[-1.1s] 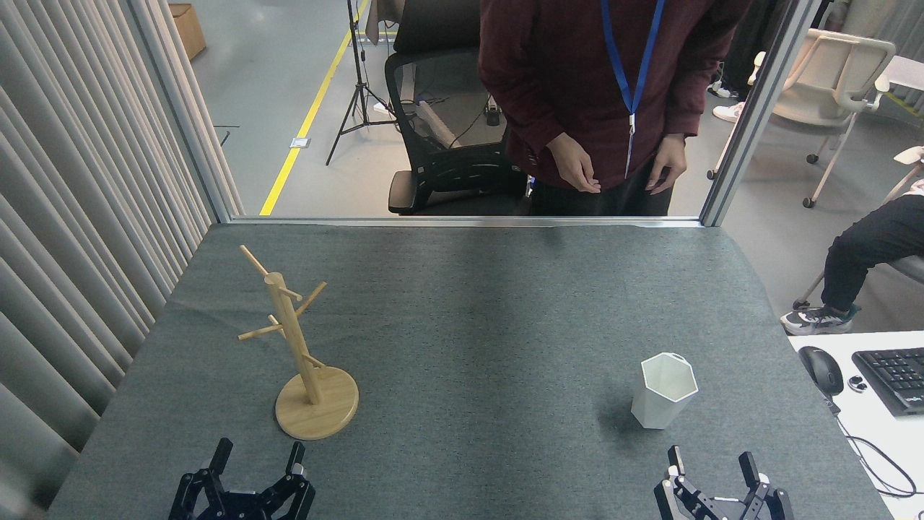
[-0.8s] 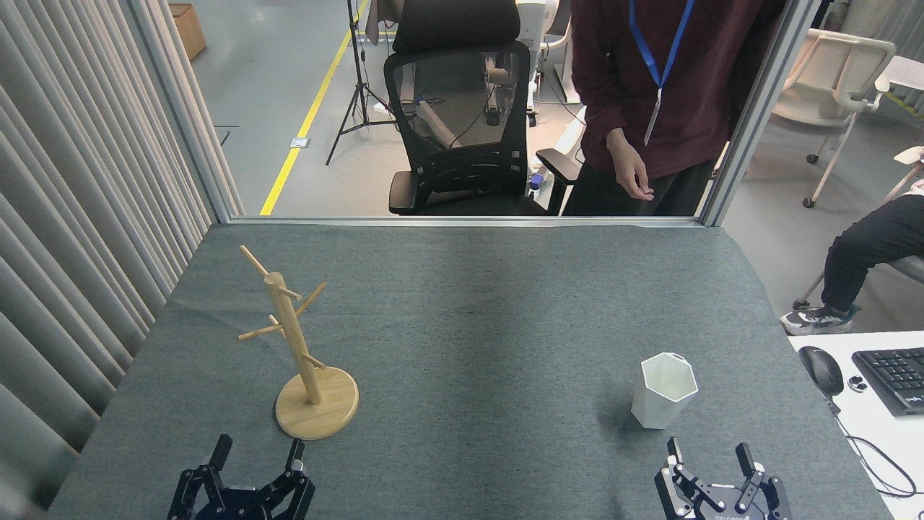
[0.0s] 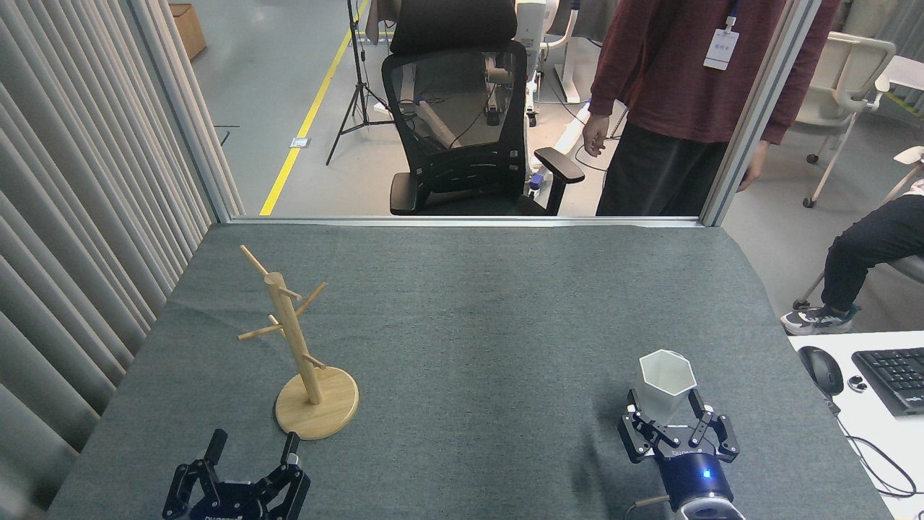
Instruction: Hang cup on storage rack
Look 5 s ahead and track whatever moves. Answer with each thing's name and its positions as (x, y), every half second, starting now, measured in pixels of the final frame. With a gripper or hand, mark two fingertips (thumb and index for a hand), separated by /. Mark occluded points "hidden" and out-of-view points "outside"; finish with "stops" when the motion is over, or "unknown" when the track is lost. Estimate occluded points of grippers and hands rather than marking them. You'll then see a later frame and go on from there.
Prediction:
white hexagonal cup: (664, 386) (666, 384) (666, 383) (669, 382) (643, 370) (533, 367) (456, 397) (420, 414) (398, 430) (396, 429) (368, 419)
hand on the left: (602, 146)/(595, 156) (615, 149)/(611, 159) (620, 155)/(615, 165) (620, 161)/(615, 171) (618, 166)/(612, 176) (618, 176)/(612, 186) (632, 181)/(628, 191) (604, 169)/(598, 179) (616, 173)/(611, 183) (623, 176)/(617, 186) (613, 170)/(607, 180)
hand on the right: (741, 179)/(741, 191) outside outside outside (741, 170)/(738, 180) (712, 168)/(710, 178) (713, 170)/(710, 180) (711, 171)/(710, 181) (713, 170)/(712, 179) outside outside
robot's left gripper: (237, 433)/(302, 436) (237, 431)/(302, 435) (236, 431)/(301, 435) (236, 431)/(301, 435) (242, 420)/(307, 426) (360, 439)/(418, 472) (373, 435)/(431, 470) (386, 428)/(443, 465) (391, 417)/(442, 449) (407, 412)/(434, 429) (385, 409)/(413, 424)
robot's right gripper: (691, 391)/(634, 392) (694, 389)/(637, 389) (694, 380)/(639, 381) (688, 374)/(647, 374) (677, 345)/(637, 347) (533, 354)/(487, 366) (471, 374)/(423, 392) (435, 391)/(386, 413) (417, 411)/(367, 435) (429, 408)/(357, 442) (614, 368)/(550, 357)

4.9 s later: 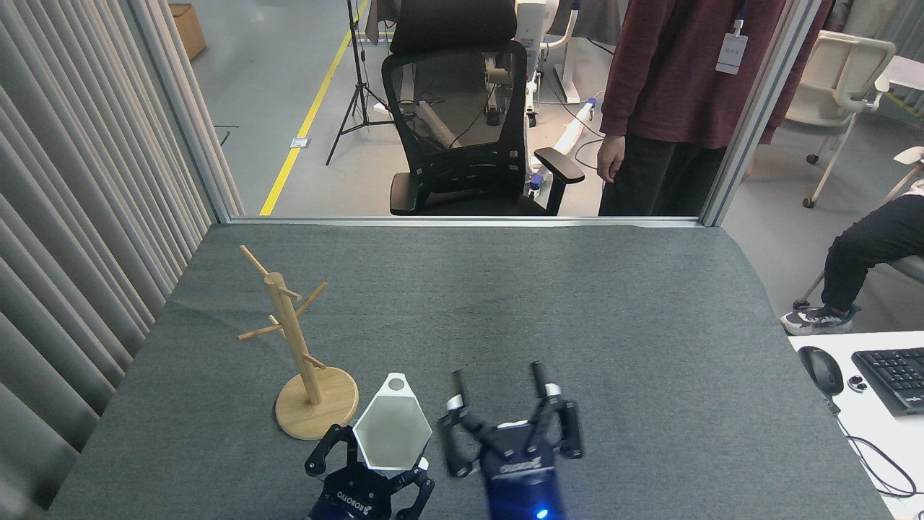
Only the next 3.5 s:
white hexagonal cup: (391, 428) (283, 391) (217, 365) (242, 357) (266, 361) (274, 364) stops
hand on the left: (615, 172)/(609, 182) (607, 168)/(601, 178) (618, 179)/(612, 189) (657, 197)/(650, 206) (757, 194)/(749, 204) (816, 314)/(802, 325) (811, 352)/(818, 368) (807, 367)/(825, 386)
hand on the right: outside outside outside (765, 211)/(767, 225) (891, 214)/(903, 227) outside outside outside
robot's left gripper: (399, 414)/(427, 430) (250, 380)/(283, 388) (192, 342)/(222, 350) (225, 340)/(253, 349) (239, 345)/(293, 368) (261, 402)/(312, 427) (245, 396)/(311, 401) (247, 394)/(312, 390)
robot's right gripper: (558, 359)/(486, 360) (680, 394)/(617, 384) (676, 392)/(612, 381) (676, 391)/(613, 381) (677, 393)/(614, 382) (677, 392)/(614, 381) (677, 392)/(614, 383) (669, 392)/(607, 386)

